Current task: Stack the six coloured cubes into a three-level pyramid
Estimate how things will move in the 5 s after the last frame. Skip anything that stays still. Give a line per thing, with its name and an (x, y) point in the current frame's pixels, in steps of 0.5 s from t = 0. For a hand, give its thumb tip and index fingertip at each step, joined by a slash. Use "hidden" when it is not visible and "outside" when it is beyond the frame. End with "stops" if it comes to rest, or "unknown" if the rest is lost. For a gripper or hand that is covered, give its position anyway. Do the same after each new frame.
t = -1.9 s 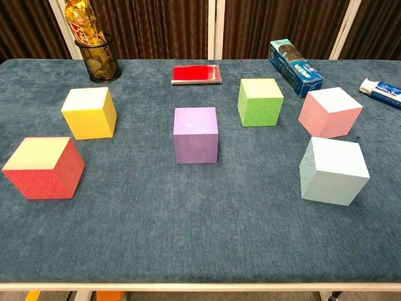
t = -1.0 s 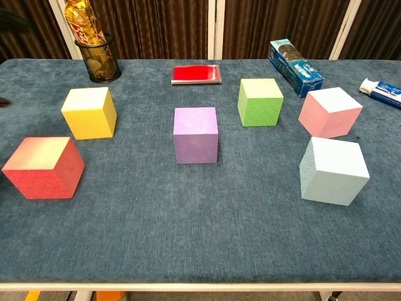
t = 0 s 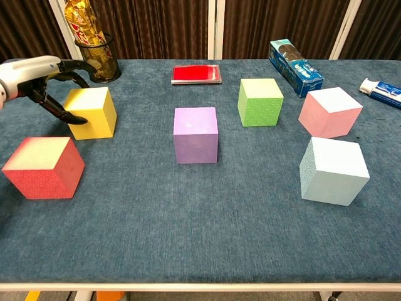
yellow cube: (90, 113) (110, 102) (119, 131) (137, 133) (148, 134) (150, 132) (150, 133) (153, 136) stops
left robot hand: (86, 121)/(96, 71) (107, 110)/(117, 59) (118, 140)/(129, 88) (137, 142)/(146, 90) (149, 143)/(156, 92) (152, 142)/(157, 90) (152, 143)/(157, 90) (155, 146)/(160, 93) (157, 147)/(162, 95) (155, 145)/(163, 95) (152, 145)/(160, 94)

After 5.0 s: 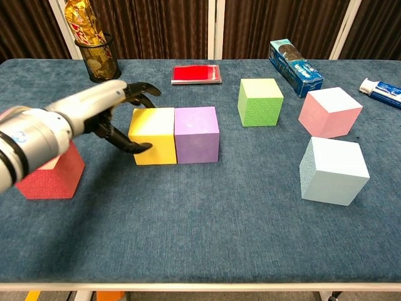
green cube: (260, 102) (260, 102) (260, 102) (262, 101) (269, 97) (249, 123) (241, 125) (239, 128) (240, 134) (242, 134) (243, 135)
left robot hand: (152, 145)/(160, 94) (14, 92)/(14, 30) outside outside outside outside outside outside outside outside outside
right robot hand: outside (400, 53)/(372, 6) (307, 97)/(273, 49) (262, 117)/(230, 68) (266, 109)/(234, 53) (246, 135)/(211, 79) (237, 139)/(199, 83) (235, 142)/(196, 88) (236, 147)/(197, 94) (240, 147)/(202, 96) (246, 146)/(204, 95)

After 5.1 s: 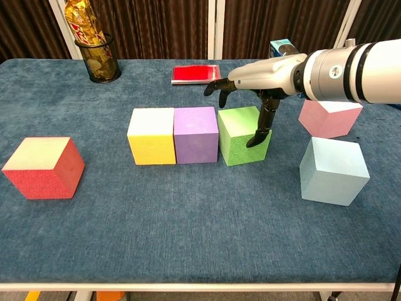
green cube: (244, 135) (243, 133) (241, 127) (236, 129) (234, 132) stops
right robot hand: (247, 146)/(205, 95) (245, 138)/(206, 87) (241, 132)/(205, 81) (237, 134)/(201, 82) (234, 137)/(199, 85) (241, 132)/(206, 79) (258, 119)/(222, 61) (271, 130)/(243, 81) (257, 136)/(230, 87) (258, 130)/(229, 81) (287, 110)/(256, 60)

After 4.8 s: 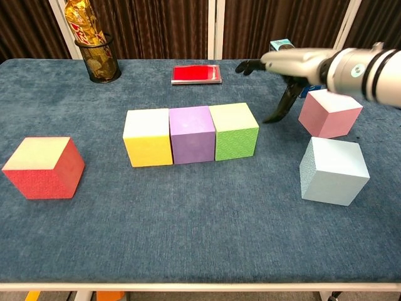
pink cube: (330, 113) (330, 113) (330, 113) (328, 109) (329, 58) (331, 46) (335, 44) (341, 40) (359, 35) (369, 40) (377, 45)
red cube: (45, 168) (45, 168) (45, 168) (45, 168) (45, 168) (45, 168) (44, 162) (44, 97) (93, 77) (133, 82) (151, 93)
left robot hand: outside outside outside outside (0, 150)/(4, 85) (17, 174)/(39, 105) (28, 173)/(49, 107) (29, 109)/(39, 42) (82, 85)/(89, 24) (125, 87)/(128, 34) (143, 100)/(148, 46)
right robot hand: (263, 122)/(236, 71) (323, 92)/(285, 43) (360, 117)/(314, 73) (337, 117)/(299, 70) (333, 67)/(299, 14) (333, 54)/(301, 0) (338, 52)/(305, 0) (344, 47)/(311, 0) (361, 43)/(328, 0) (372, 48)/(338, 0) (379, 52)/(346, 0)

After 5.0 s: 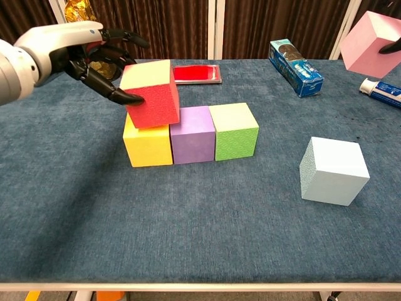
pink cube: (377, 45) (379, 49) (381, 51) (380, 53) (380, 56) (380, 57) (382, 58) (368, 50) (302, 65) (244, 79) (225, 78)
red cube: (151, 93) (159, 98) (160, 100) stops
left robot hand: (143, 100)/(148, 46) (152, 105)/(156, 51) (153, 107)/(157, 54) (154, 109)/(159, 56) (156, 111)/(160, 59) (157, 115)/(163, 62) (154, 118)/(164, 66) (105, 120)/(120, 65) outside outside outside
right robot hand: (379, 52)/(346, 0) (382, 56)/(350, 0) (383, 58)/(352, 0) (383, 60)/(355, 3) (382, 61)/(358, 6) (383, 63)/(360, 9) (385, 65)/(362, 10) (373, 57)/(348, 0) (310, 71)/(277, 12) (255, 84)/(213, 25) (233, 82)/(187, 29)

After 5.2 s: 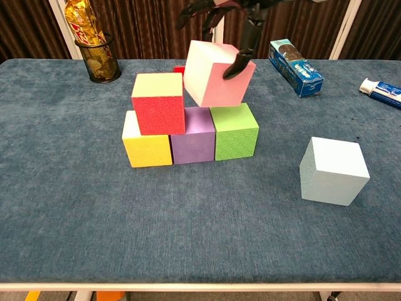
pink cube: (218, 74) (221, 85) (219, 93) (216, 94) (213, 96) (211, 98) stops
right robot hand: (224, 77)/(178, 27) (222, 90)/(179, 43) (219, 99)/(178, 51) (214, 101)/(177, 50) (211, 104)/(176, 53) (208, 105)/(174, 55) (205, 107)/(172, 57) (204, 109)/(171, 59) (208, 115)/(172, 61) (194, 110)/(158, 51) (175, 108)/(140, 50)

